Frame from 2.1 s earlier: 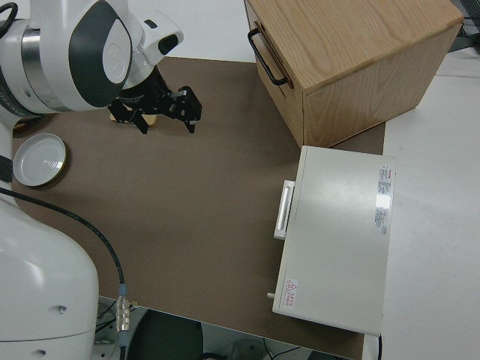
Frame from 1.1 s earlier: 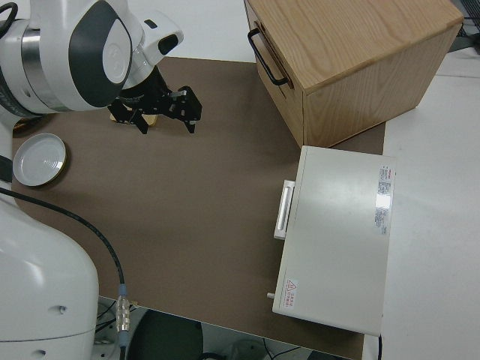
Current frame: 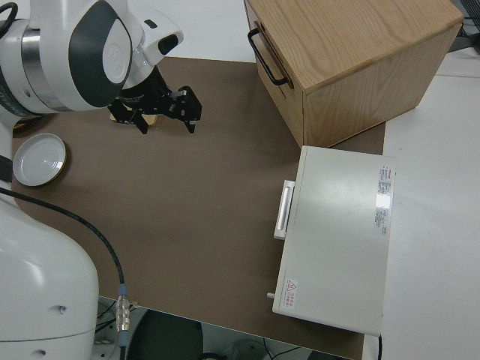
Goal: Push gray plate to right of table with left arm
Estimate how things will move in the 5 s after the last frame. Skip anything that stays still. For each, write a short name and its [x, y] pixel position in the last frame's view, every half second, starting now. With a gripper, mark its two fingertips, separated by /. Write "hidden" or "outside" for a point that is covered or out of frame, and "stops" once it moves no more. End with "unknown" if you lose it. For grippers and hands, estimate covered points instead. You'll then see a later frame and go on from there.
gray plate: [40, 160] [40, 160] [40, 160] [40, 160] [40, 160] [40, 160] [38, 162] [39, 168] [52, 170] [66, 171] [82, 176]
left gripper: outside outside outside outside [18, 167]/[20, 164] [22, 171]/[23, 167] [21, 172]/[23, 169] [18, 172]/[20, 169] [30, 175]/[32, 171] [43, 179]/[44, 174] [57, 184]/[59, 180]

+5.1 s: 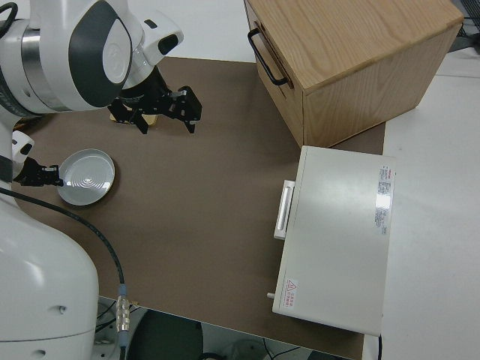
gray plate: [86, 177] [104, 180] [121, 182] [140, 185] [158, 187] [172, 189] [176, 190] stops
left gripper: [61, 185]/[63, 182] [79, 189]/[81, 186] [97, 193]/[98, 190] [116, 197]/[117, 193] [135, 200]/[136, 197] [149, 202]/[151, 199] [155, 202]/[156, 199] [140, 191]/[146, 186] [101, 167]/[119, 159] [62, 143]/[91, 133] outside

